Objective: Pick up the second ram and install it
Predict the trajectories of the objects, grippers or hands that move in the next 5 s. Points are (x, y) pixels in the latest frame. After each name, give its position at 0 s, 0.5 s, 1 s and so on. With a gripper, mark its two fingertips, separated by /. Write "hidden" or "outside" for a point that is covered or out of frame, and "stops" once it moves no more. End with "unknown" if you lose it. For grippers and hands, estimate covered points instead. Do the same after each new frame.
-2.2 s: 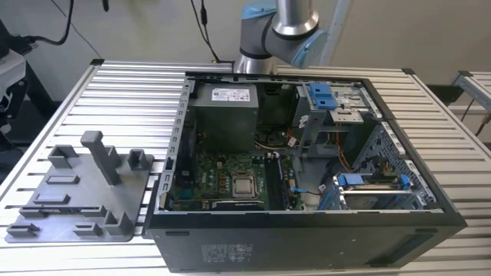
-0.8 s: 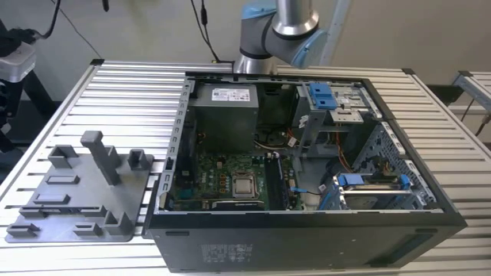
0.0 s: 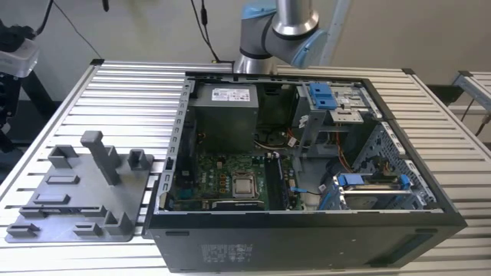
gripper: (4, 149)/(4, 149) (4, 149)/(4, 150) (5, 150)/(5, 150) (6, 151)/(5, 151) (6, 151)/(6, 152) (7, 152)/(6, 152) (7, 152)/(6, 152) (7, 152)/(6, 152) (9, 148)/(4, 155) (12, 143)/outside (12, 143)/outside

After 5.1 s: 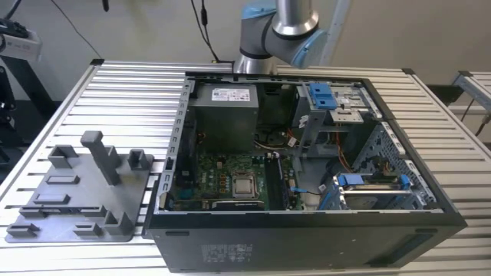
gripper: (12, 143)/outside (12, 143)/outside (14, 143)/(2, 161) (17, 143)/(4, 161) (18, 145)/(5, 163) (20, 147)/(8, 165) (22, 149)/(10, 167) (25, 152)/(13, 170) (27, 155)/(15, 172) (29, 157)/(18, 175) (31, 160)/(20, 177)

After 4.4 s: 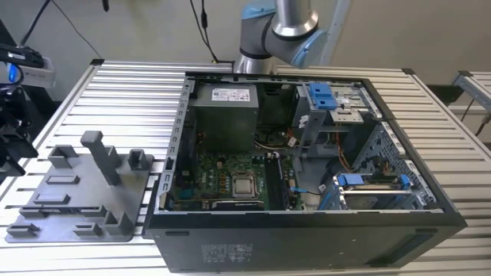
gripper: (29, 157)/(17, 174) (31, 159)/(20, 177) (33, 162)/(22, 179) (33, 163)/(23, 180) (35, 164)/(24, 181) (37, 167)/(27, 184) (39, 169)/(29, 186) (42, 172)/(32, 189) (44, 174)/(34, 191) (47, 177)/(38, 194) (50, 179)/(41, 196)

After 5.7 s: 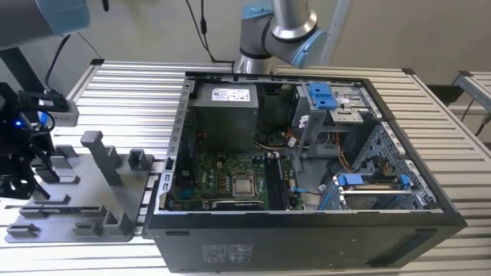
gripper: (52, 182)/(43, 199) (53, 184)/(45, 201) (55, 186)/(47, 203) (57, 189)/(49, 205) (58, 191)/(50, 207) (58, 193)/(50, 209) (60, 195)/(52, 212) (61, 197)/(54, 214) (63, 199)/(56, 215) stops

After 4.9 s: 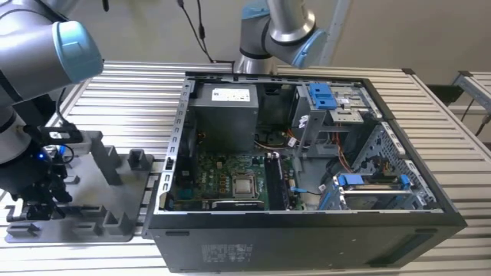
gripper: (65, 202)/(59, 218) (65, 202)/(59, 218) (64, 203)/(59, 216) (64, 206)/(60, 214) (63, 206)/(61, 213) (62, 209)/(62, 211) (62, 209)/(62, 211) (62, 209)/(62, 211) (62, 208)/(61, 210) (60, 206)/(59, 208) (58, 204)/(57, 206)

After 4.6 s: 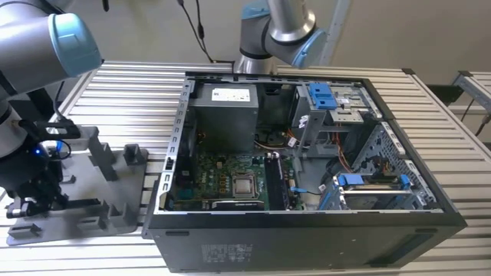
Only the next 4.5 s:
black RAM stick: (61, 205) (59, 203) (58, 202) (56, 200) (54, 198) (53, 196) (52, 195) (51, 192) (49, 190) (47, 188)
gripper: (59, 205)/(58, 207) (58, 203)/(57, 206) (56, 202)/(55, 204) (54, 200)/(53, 202) (52, 197)/(51, 200) (51, 196)/(50, 198) (49, 194)/(48, 197) (47, 192)/(46, 195) (46, 191)/(45, 193) (43, 187)/(42, 190)

